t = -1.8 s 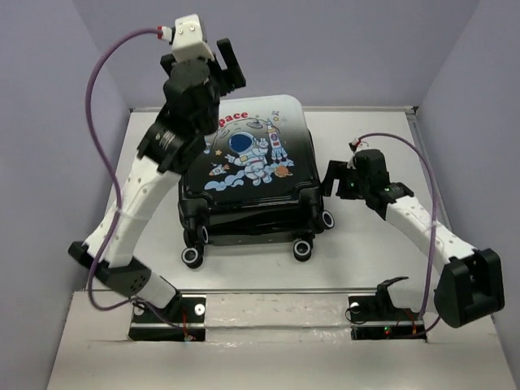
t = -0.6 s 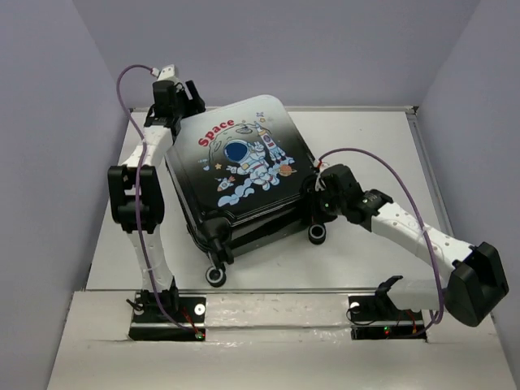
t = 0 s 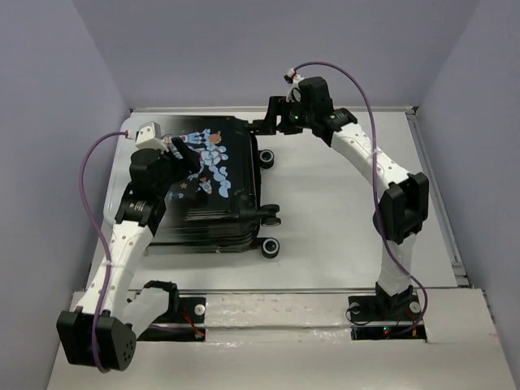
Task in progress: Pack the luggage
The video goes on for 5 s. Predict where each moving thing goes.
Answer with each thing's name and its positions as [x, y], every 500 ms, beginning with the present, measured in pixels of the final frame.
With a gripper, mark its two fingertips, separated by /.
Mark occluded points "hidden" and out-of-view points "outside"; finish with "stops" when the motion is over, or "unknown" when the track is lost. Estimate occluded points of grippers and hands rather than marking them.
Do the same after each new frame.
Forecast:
black and white astronaut suitcase: [186, 184] [186, 184] [187, 185] [187, 184] [222, 171] [230, 168] [229, 169] [237, 169] [243, 170] [237, 172] [236, 172]
robot's left gripper: [174, 161]/[197, 153] [150, 142]/[175, 130] [131, 143]/[157, 129] [119, 157]/[145, 141] [130, 155]/[157, 141] [133, 119]/[156, 103] [146, 131]/[164, 117] [159, 179]/[176, 164] [143, 99]/[166, 85] [277, 245]/[277, 246] [256, 242]/[263, 244]
robot's right gripper: [260, 129]/[276, 128] [264, 212]/[277, 196] [260, 230]/[270, 213] [254, 222]/[262, 211] [330, 157]/[348, 157] [313, 163]/[313, 163] [293, 194]/[293, 194] [310, 155]/[310, 156] [317, 175]/[317, 175] [300, 203]/[300, 203] [305, 220]/[311, 218]

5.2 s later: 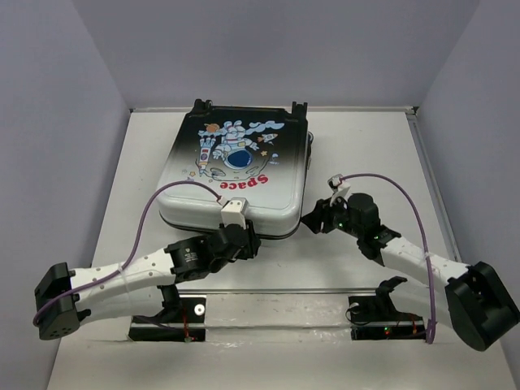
black and white astronaut suitcase: [236, 171] [232, 170] [232, 167] [232, 165] [234, 159] [237, 152] [240, 148] [244, 150] [245, 150] [258, 157] [281, 174]
robot's left gripper: [251, 238]/[259, 239] [237, 230]/[246, 230] [232, 227]/[244, 227] [238, 225]/[250, 225] [245, 213]/[260, 215] [243, 211]/[258, 214] [207, 186]/[233, 185] [141, 117]/[162, 105] [149, 151]/[163, 138] [175, 175]/[188, 162] [206, 221]/[225, 213]
robot's right gripper: [299, 218]/[308, 214] [288, 218]/[294, 211] [284, 216]/[287, 212] [283, 211]/[283, 211] [285, 227]/[285, 227] [275, 227]/[275, 227] [280, 229]/[280, 229] [314, 228]/[314, 228] [321, 175]/[321, 175] [317, 157]/[327, 161] [351, 155]/[368, 161]

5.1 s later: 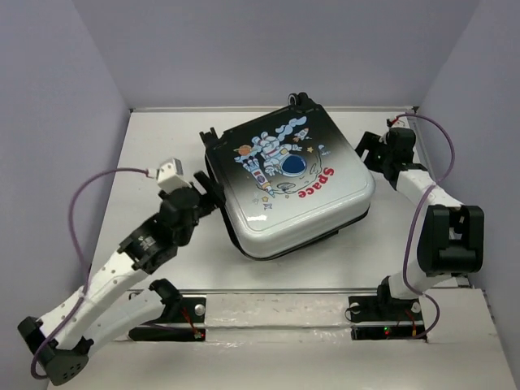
black and white astronaut suitcase: [287, 179] [287, 179] [285, 180] [285, 181] [283, 182] [279, 177] [277, 178] [273, 184] [272, 184] [264, 175] [254, 168]
robot's left gripper: [196, 192]/[220, 183] [183, 109]/[205, 95] [201, 130]/[218, 116] [208, 135]/[222, 122] [210, 127]/[217, 117] [207, 83]/[213, 72] [197, 85]/[197, 85] [179, 104]/[188, 93] [186, 200]/[197, 194] [191, 206]/[199, 198] [170, 181]/[180, 170]
robot's right gripper: [348, 155]/[366, 162] [345, 155]/[363, 160] [344, 157]/[363, 163] [343, 158]/[362, 163] [342, 159]/[361, 164] [341, 158]/[359, 164] [337, 160]/[355, 166] [341, 166]/[355, 171] [357, 173]/[357, 173] [322, 196]/[322, 196] [322, 183]/[333, 184]

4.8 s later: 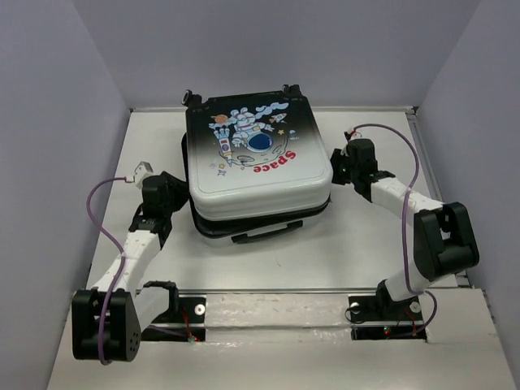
black and white astronaut suitcase: [256, 166] [253, 170] [253, 170] [252, 169] [248, 166] [247, 165] [247, 165] [247, 165] [247, 165] [251, 162] [263, 155]
robot's left gripper: [185, 191]/[192, 183] [163, 167]/[175, 159] [207, 163]/[207, 163] [283, 247]/[284, 248] [257, 252]/[264, 253] [241, 243]/[258, 238] [243, 245]/[259, 236] [249, 245]/[263, 236] [242, 238]/[253, 226] [250, 224]/[252, 222] [253, 219]/[256, 216]
robot's right gripper: [318, 174]/[320, 174] [329, 204]/[332, 204] [326, 213]/[330, 213] [315, 220]/[326, 217] [309, 216]/[313, 213] [311, 215]/[311, 215] [313, 215]/[313, 215] [311, 219]/[311, 219] [312, 219]/[312, 219] [306, 225]/[306, 225] [276, 226]/[276, 226]

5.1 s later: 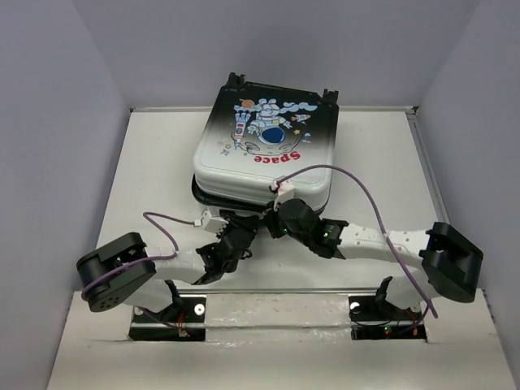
black and white astronaut suitcase: [266, 153] [266, 153] [265, 157] [265, 157] [268, 158] [278, 163] [281, 175] stops
robot's left gripper: [254, 219]/[257, 215] [252, 222]/[256, 218] [232, 200]/[248, 192] [172, 132]/[189, 115] [176, 172]/[187, 154] [199, 198]/[209, 180] [229, 247]/[249, 239] [172, 162]/[190, 145] [178, 144]/[198, 128] [192, 142]/[210, 126] [197, 137]/[205, 127]
robot's right gripper: [261, 221]/[261, 221] [231, 215]/[240, 210] [302, 174]/[302, 174] [349, 160]/[349, 160] [328, 163]/[328, 163] [332, 152]/[332, 152] [331, 131]/[343, 132] [316, 106]/[335, 109] [339, 107]/[362, 109] [338, 151]/[359, 151] [337, 171]/[357, 170]

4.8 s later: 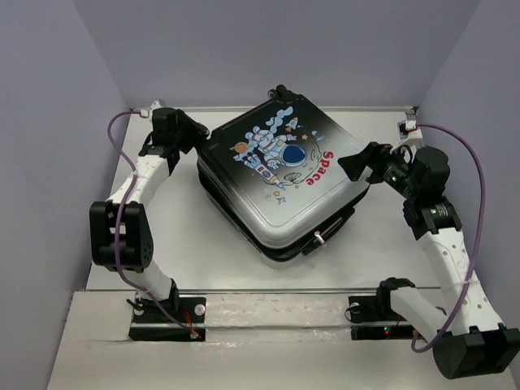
black and white astronaut suitcase: [283, 175] [281, 174] [282, 175] [283, 177] [284, 179] [284, 180] [281, 178] [276, 172] [271, 167] stops
robot's left gripper: [197, 137]/[205, 128] [194, 124]/[202, 113] [194, 150]/[201, 138] [195, 156]/[203, 145] [189, 153]/[203, 135] [175, 171]/[191, 158] [220, 215]/[225, 213] [248, 244]/[251, 244] [251, 240]/[254, 239] [251, 238]/[255, 237] [253, 231]/[257, 231]
robot's right gripper: [338, 159]/[359, 157] [337, 172]/[358, 169] [338, 169]/[358, 167] [341, 190]/[342, 190] [317, 243]/[326, 239] [314, 248]/[323, 246] [320, 244]/[330, 244] [313, 233]/[321, 230] [308, 221]/[319, 214] [307, 220]/[313, 216] [309, 218]/[309, 218]

